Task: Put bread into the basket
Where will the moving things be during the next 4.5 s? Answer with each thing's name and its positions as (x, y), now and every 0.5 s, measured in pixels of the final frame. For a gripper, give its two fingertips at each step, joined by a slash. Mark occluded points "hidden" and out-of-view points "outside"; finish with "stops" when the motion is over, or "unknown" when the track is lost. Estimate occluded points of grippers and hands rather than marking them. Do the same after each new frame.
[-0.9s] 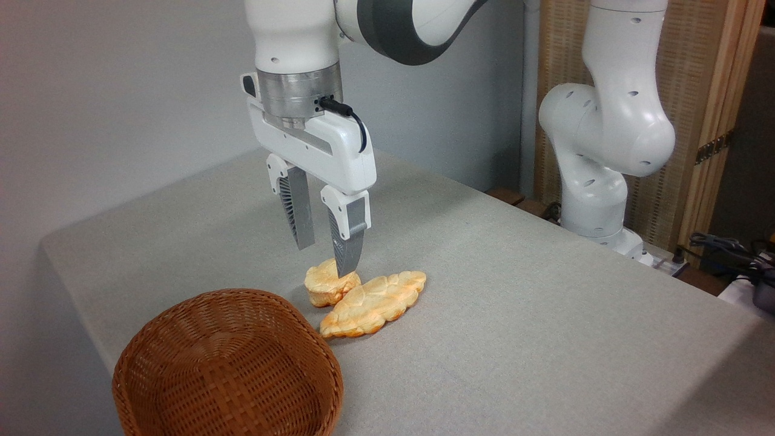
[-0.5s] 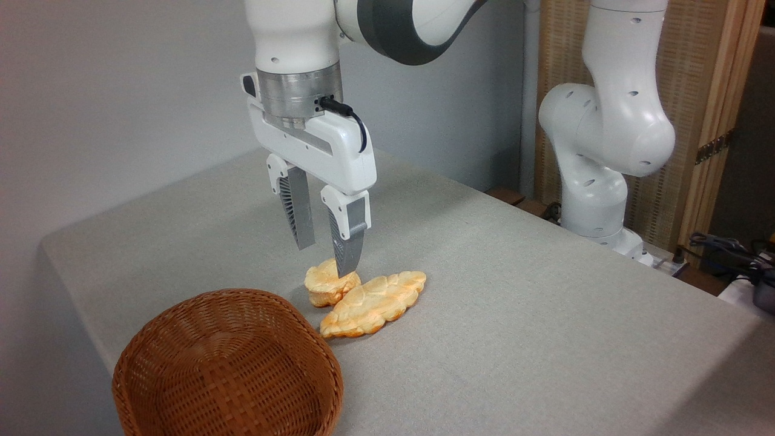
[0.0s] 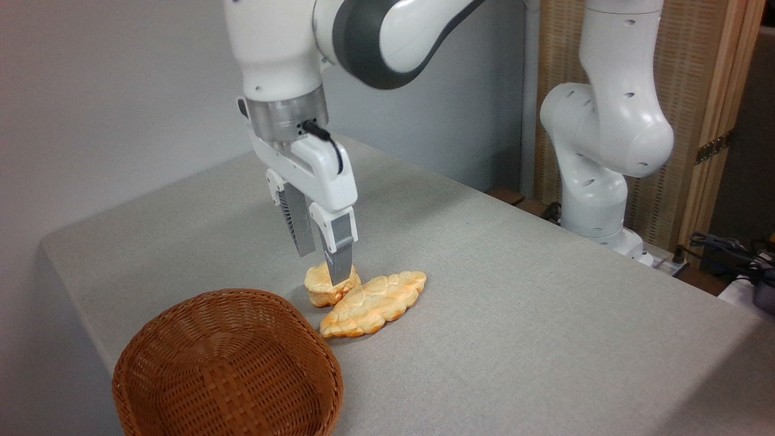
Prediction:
small round bread roll: (332, 282) (332, 282) (332, 282) (328, 280) (325, 276) (312, 268) (279, 276) (246, 284) (216, 332) (195, 420)
robot gripper: (308, 254)/(341, 283) (308, 256)/(338, 285) (315, 268)/(341, 296) (319, 273)/(339, 294) (318, 272)/(336, 290) (303, 261)/(321, 279) (270, 264)/(289, 288) (236, 267)/(257, 296) (214, 268)/(239, 302) (212, 268)/(241, 304)

